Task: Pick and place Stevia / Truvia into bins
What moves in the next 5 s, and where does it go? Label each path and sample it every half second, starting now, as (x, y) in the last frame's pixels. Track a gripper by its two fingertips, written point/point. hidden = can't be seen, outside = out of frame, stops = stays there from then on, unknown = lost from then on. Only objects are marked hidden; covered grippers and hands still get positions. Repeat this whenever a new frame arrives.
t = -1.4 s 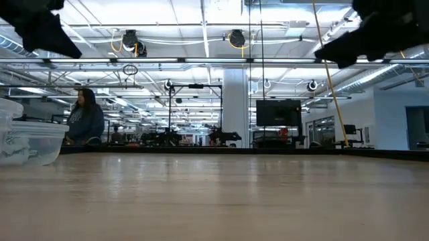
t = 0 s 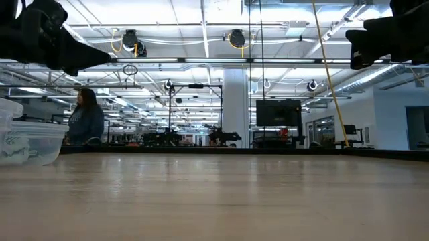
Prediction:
robot's left gripper: (111, 58)/(110, 56) (104, 71)/(101, 68) (102, 83)/(99, 81) (99, 59)/(96, 58) stops

